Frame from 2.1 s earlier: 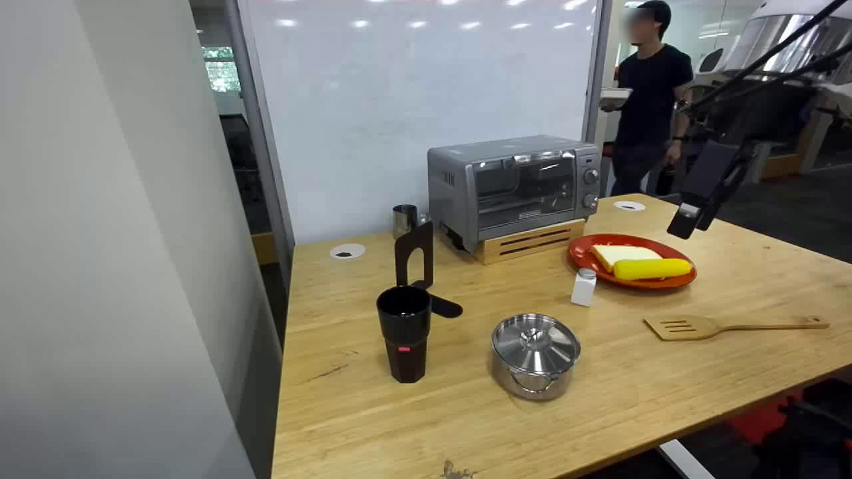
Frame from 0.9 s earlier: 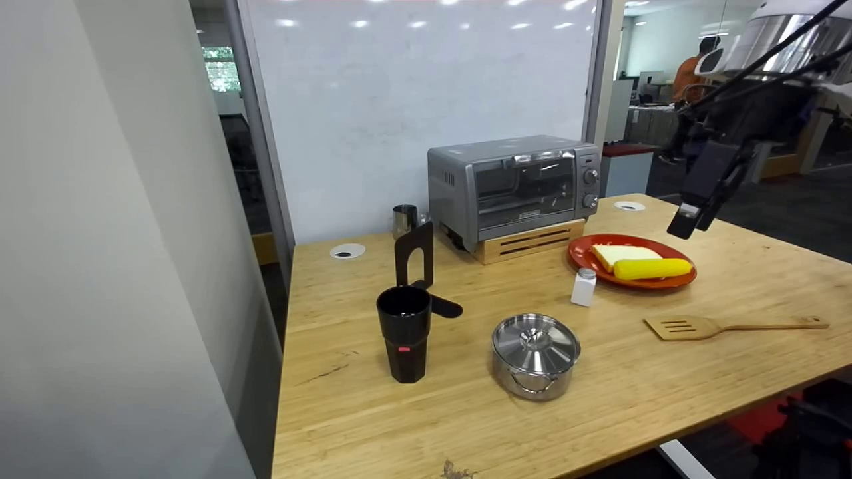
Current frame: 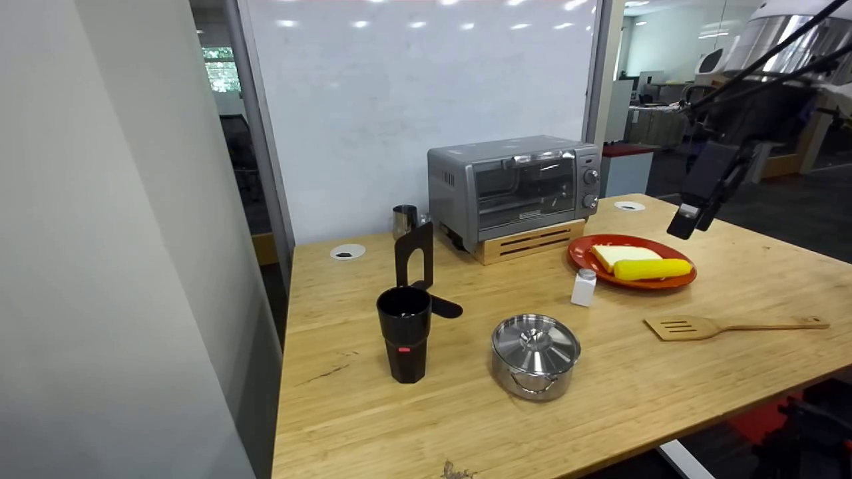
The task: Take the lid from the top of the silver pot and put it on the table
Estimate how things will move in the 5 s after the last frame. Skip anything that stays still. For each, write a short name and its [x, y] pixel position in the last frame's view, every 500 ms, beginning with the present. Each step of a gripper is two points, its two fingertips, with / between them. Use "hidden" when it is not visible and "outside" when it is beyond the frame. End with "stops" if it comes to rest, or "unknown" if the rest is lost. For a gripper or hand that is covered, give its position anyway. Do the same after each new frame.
gripper: [694, 225]/[678, 234] [689, 220]/[674, 227] [678, 214]/[662, 220] [683, 210]/[673, 216] [666, 189]/[672, 196] [615, 227]/[639, 241] [593, 266]/[636, 286] [562, 267]/[616, 287] [553, 266]/[606, 286] [552, 265]/[604, 286] [532, 262]/[582, 285]

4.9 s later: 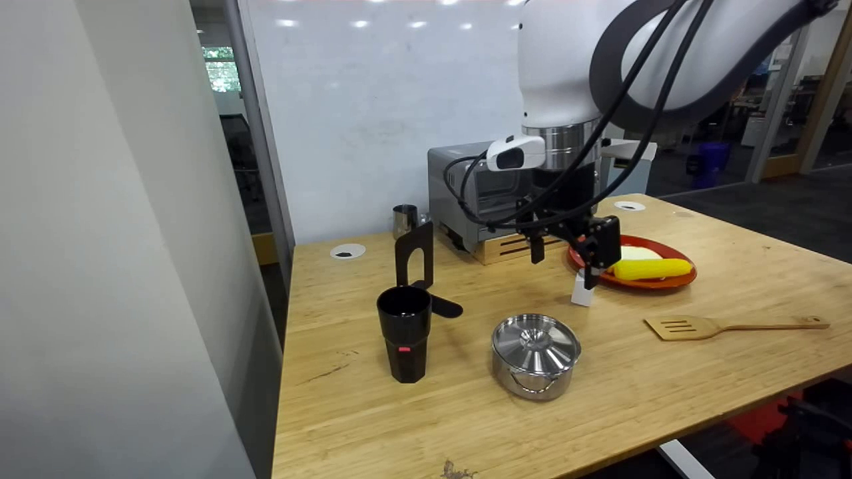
silver pot lid: [535, 343] [535, 343] [535, 343] [535, 343] [535, 343] [535, 343] [537, 344] [542, 346] [538, 346] [528, 328] [523, 295]
gripper: [538, 261]/[588, 284] [523, 284]/[572, 309] [517, 307]/[566, 332] [516, 314]/[567, 340] [516, 314]/[567, 339] [517, 318]/[568, 343] [521, 326]/[567, 349] [531, 334]/[549, 344] [538, 339]/[540, 340] [526, 325]/[528, 326] [531, 272]/[533, 272]

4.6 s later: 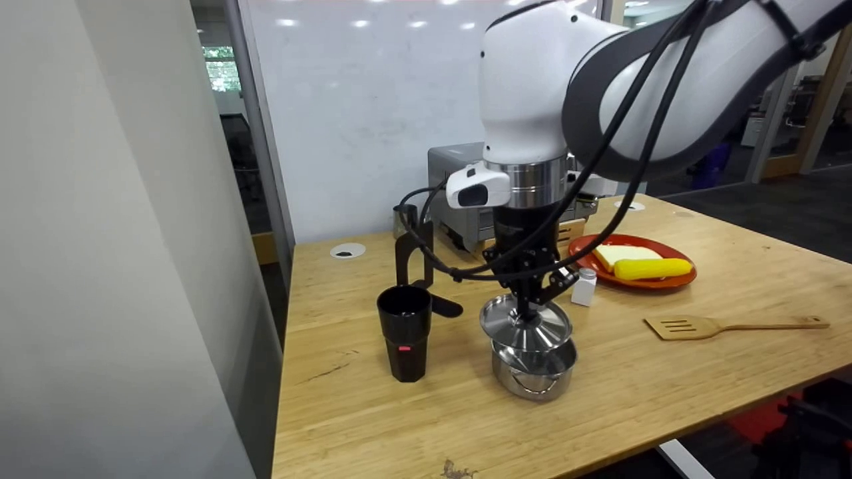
silver pot lid: [526, 323] [523, 288] [520, 252] [513, 242] [501, 272] [493, 289] [489, 302] [486, 314] stops
gripper: [525, 317]/[527, 318] [535, 261]/[537, 262] [540, 226]/[541, 227] [514, 236]/[516, 237] [502, 272]/[504, 273] [493, 286]/[495, 286] [490, 299]/[492, 299] [488, 312]/[489, 313] [485, 306]/[501, 318] [467, 259]/[500, 285] [485, 208]/[514, 240]

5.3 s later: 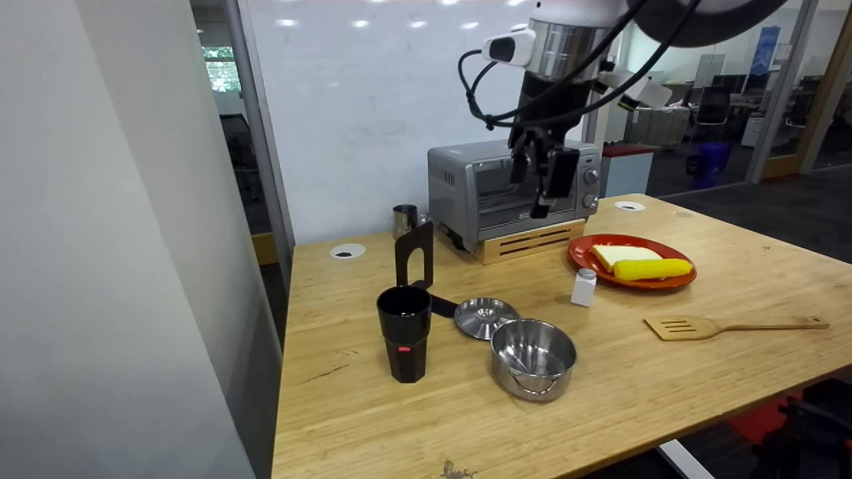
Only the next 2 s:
gripper: [513, 183]/[535, 216] [586, 146]/[592, 175] [641, 126]/[627, 145] [647, 146]/[627, 149] [650, 181]/[636, 170]

